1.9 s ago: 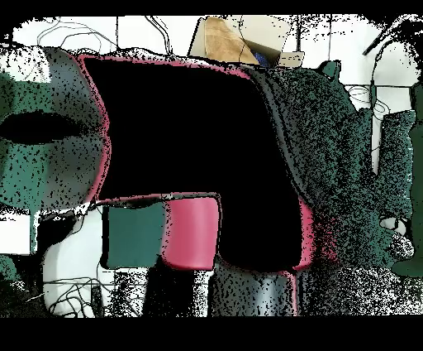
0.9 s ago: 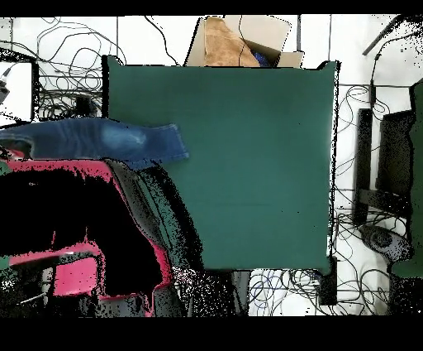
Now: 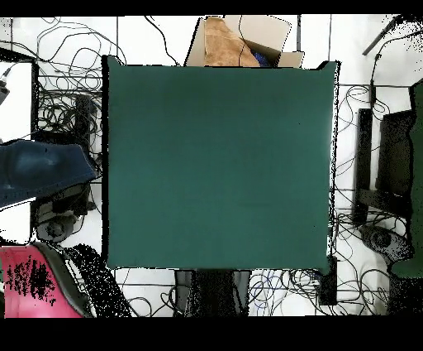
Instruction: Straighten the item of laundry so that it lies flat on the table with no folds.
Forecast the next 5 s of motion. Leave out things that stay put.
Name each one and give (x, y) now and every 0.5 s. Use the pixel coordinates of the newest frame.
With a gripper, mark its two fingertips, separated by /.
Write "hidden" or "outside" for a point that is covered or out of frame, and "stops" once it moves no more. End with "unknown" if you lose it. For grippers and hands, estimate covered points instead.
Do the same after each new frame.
blue denim jeans: (30, 172) (36, 195) (44, 187) (65, 183) (95, 181) (122, 182) (141, 186) (156, 192) (164, 199) (171, 203) (180, 205)
gripper: outside outside (7, 204)/(7, 204) (55, 205)/(55, 205) (99, 203)/(99, 203) (132, 202)/(132, 202) (169, 201)/(169, 201) (201, 206)/(201, 206) (216, 221)/(216, 221) (230, 227)/(230, 227) (245, 228)/(245, 228)

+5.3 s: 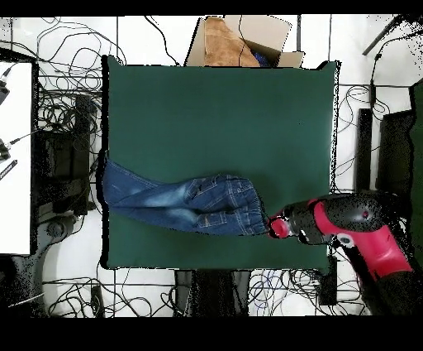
blue denim jeans: (186, 204) (192, 200) (197, 199) (206, 199) (215, 199) (219, 198) (221, 198) (224, 197) (224, 198) (223, 200) (223, 201)
gripper: (257, 225)/(257, 225) (269, 220)/(269, 220) (277, 220)/(277, 220) (292, 220)/(292, 220) (305, 217)/(305, 217) (309, 213)/(309, 213) (311, 212)/(311, 212) (314, 210)/(314, 210) (315, 209)/(316, 208) (316, 215)/(320, 210) (327, 215)/(332, 209)

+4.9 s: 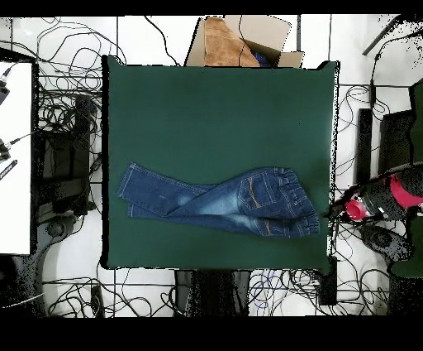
gripper: (326, 215)/(330, 210) (342, 201)/(349, 195) (322, 176)/(330, 170) (290, 154)/(299, 151) (282, 137)/(289, 138) (268, 133)/(276, 135) (231, 138)/(240, 137) (207, 153)/(217, 150) (187, 170)/(198, 166) (211, 157)/(223, 155) (203, 161)/(213, 161)

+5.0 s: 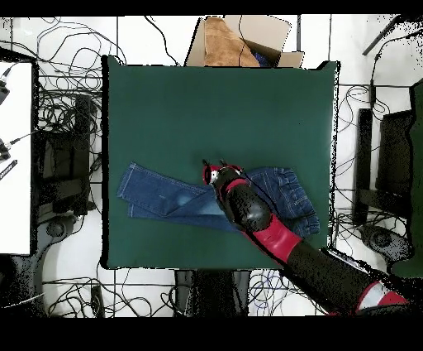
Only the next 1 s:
gripper: (204, 161)/(215, 160) (183, 174)/(194, 172) (184, 182)/(195, 180)

